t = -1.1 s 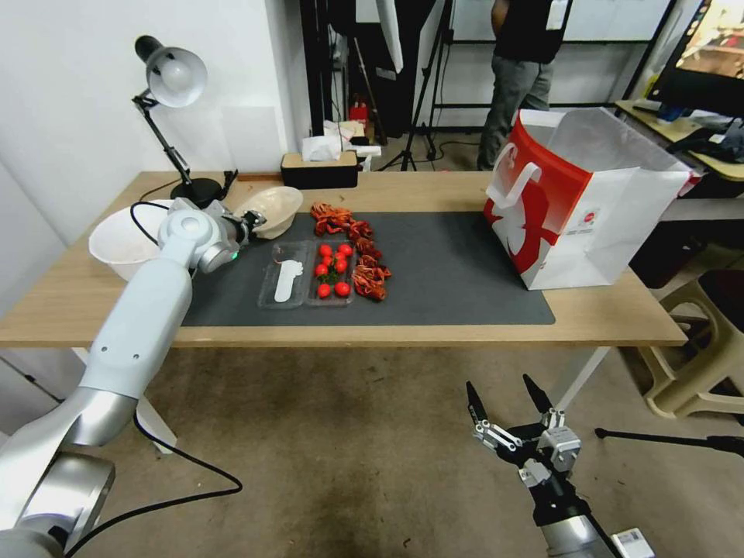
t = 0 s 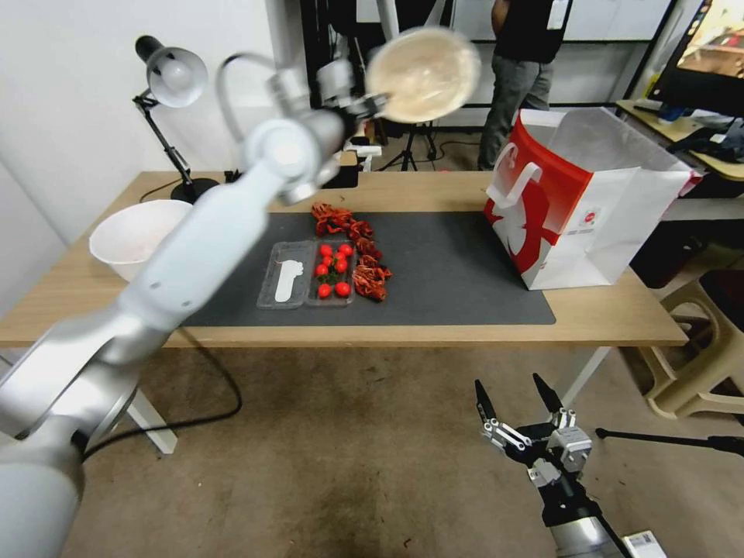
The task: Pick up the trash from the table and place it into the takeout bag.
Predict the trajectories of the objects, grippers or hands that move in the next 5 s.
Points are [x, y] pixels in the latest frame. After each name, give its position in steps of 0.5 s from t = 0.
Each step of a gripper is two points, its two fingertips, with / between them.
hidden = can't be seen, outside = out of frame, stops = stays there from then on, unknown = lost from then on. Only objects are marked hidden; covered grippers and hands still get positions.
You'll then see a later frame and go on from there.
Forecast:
beige paper bowl: [423, 76] [495, 92] [567, 108] [586, 134] [580, 153] hidden hidden hidden hidden hidden hidden
robot's left gripper: [358, 112]/[359, 112] [518, 76]/[519, 76] [552, 90]/[552, 90] [546, 113]/[546, 113] [539, 97]/[558, 122] [504, 89]/[544, 135] [303, 184]/[350, 203] [219, 248]/[271, 254] [165, 307]/[225, 304] [183, 344]/[240, 340] [175, 343]/[232, 339]
robot's right gripper: [534, 373]/[479, 380] [538, 375]/[481, 380] [541, 375]/[484, 380] [542, 375]/[485, 380] [540, 375]/[484, 380] [537, 374]/[481, 379] [533, 368]/[477, 374] [527, 366]/[471, 372] [532, 363]/[476, 370] [553, 363]/[495, 365] [549, 360]/[492, 364]

